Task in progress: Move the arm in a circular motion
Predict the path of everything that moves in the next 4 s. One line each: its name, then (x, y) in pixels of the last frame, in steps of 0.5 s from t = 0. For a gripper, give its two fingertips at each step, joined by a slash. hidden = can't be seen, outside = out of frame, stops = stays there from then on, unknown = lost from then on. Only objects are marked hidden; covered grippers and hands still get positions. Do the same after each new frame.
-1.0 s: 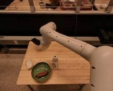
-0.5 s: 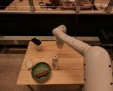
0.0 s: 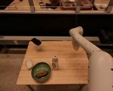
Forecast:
robot's right gripper: (76, 50)/(76, 50) (86, 53)/(85, 53) (89, 63)/(88, 62) (72, 67)/(71, 67) (49, 65)/(48, 66) (40, 59)/(39, 59) (51, 49)/(50, 49) (63, 47)/(62, 47) (74, 49)/(73, 48)

